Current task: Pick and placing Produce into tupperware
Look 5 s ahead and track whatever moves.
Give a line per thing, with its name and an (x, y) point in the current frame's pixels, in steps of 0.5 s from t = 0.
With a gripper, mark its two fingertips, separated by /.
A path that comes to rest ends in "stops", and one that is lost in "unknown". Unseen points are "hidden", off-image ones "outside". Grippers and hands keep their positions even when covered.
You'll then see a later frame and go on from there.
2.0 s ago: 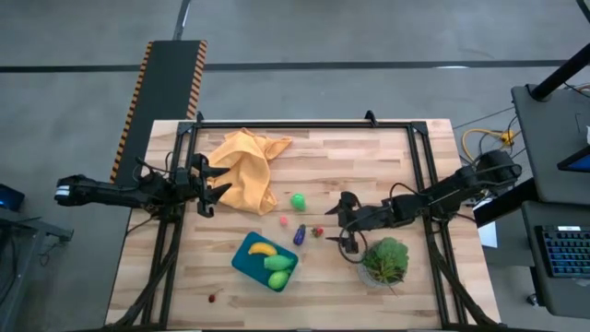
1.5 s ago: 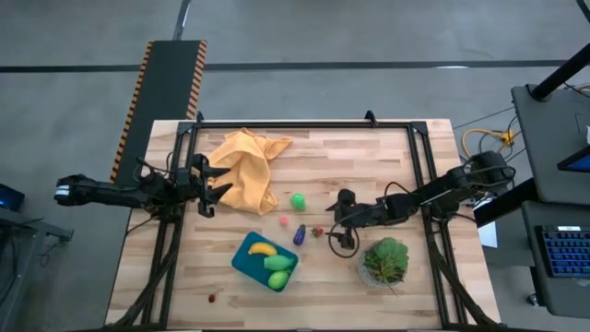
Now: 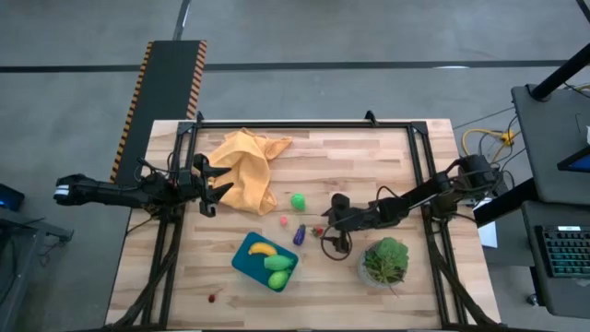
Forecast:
robot's right gripper: (320, 237)/(321, 216) (316, 242)/(315, 221) (316, 243)/(315, 223) (316, 240)/(315, 226) stops

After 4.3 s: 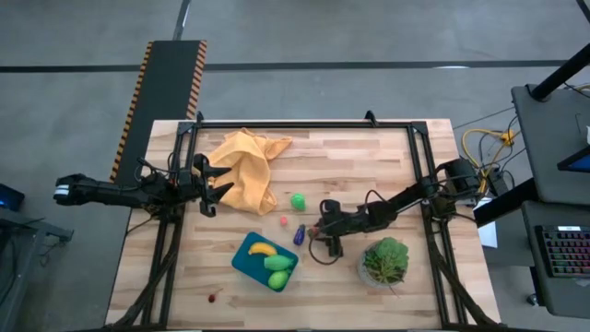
red toy strawberry: (313, 232) (313, 232) (313, 232) (313, 232) (313, 233) (313, 234) (312, 235) (310, 246) (306, 256) (300, 261) (293, 265)
robot's right gripper: (314, 238)/(314, 227) (312, 241)/(312, 227) (312, 240)/(311, 227) (312, 239)/(311, 228) (312, 237)/(311, 230) (312, 237)/(311, 229) (308, 239)/(307, 231) (308, 254)/(304, 245) (309, 259)/(304, 251) (308, 265)/(303, 256) (298, 271)/(293, 262)

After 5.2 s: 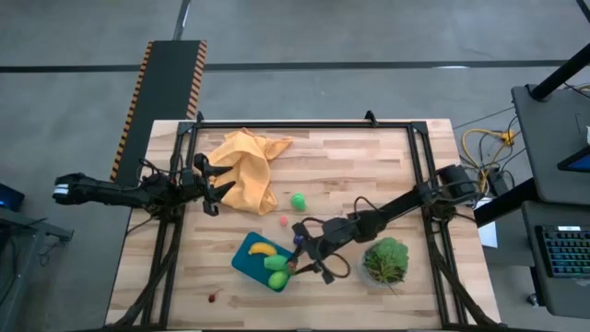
red toy strawberry: (290, 267) (278, 271) (270, 263) (261, 253) (257, 249) (261, 243) (260, 248) (260, 254) (257, 263) stops
robot's right gripper: (291, 274)/(286, 265) (277, 275)/(274, 267) (269, 268)/(266, 259) (260, 257)/(257, 248) (256, 253)/(254, 244) (260, 249)/(258, 241) (262, 252)/(260, 244) (262, 252)/(260, 241) (257, 245)/(255, 234) (266, 235)/(265, 226) (301, 227)/(299, 219)

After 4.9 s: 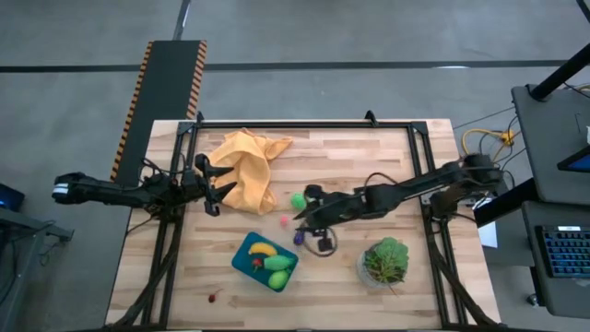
robot's right gripper: (294, 228)/(293, 220) (309, 233)/(305, 216) (305, 242)/(296, 222) (305, 249)/(295, 232) (300, 250)/(289, 234) (300, 242)/(291, 226) (303, 242)/(292, 226) (304, 244)/(294, 230) (303, 242)/(297, 233) stops

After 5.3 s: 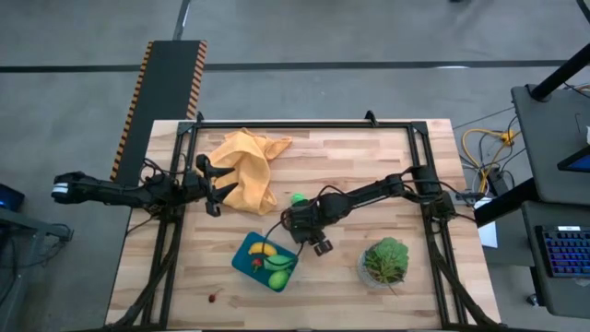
purple toy eggplant: hidden hidden (292, 239) (283, 248) (272, 251) (262, 254) (254, 254) (254, 254) (254, 253) (253, 255) (253, 258)
robot's right gripper: (307, 238)/(304, 232) (309, 237)/(305, 230) (295, 245)/(290, 238) (283, 254)/(278, 246) (274, 260)/(270, 251) (258, 261)/(256, 252) (253, 260)/(252, 251) (254, 259)/(253, 251) (254, 258)/(253, 250) (254, 260)/(252, 248) (249, 248)/(248, 237)

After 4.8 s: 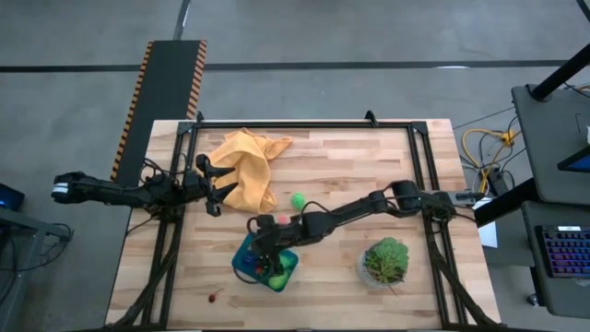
robot's right gripper: (253, 258)/(251, 246) (255, 231)/(254, 219) (283, 195)/(284, 182) (286, 198)/(292, 177) (287, 195)/(294, 175) (287, 200)/(296, 181) (295, 205)/(302, 185) (297, 207)/(304, 188) (299, 206)/(306, 187) (300, 202)/(307, 184) (301, 199)/(312, 183)

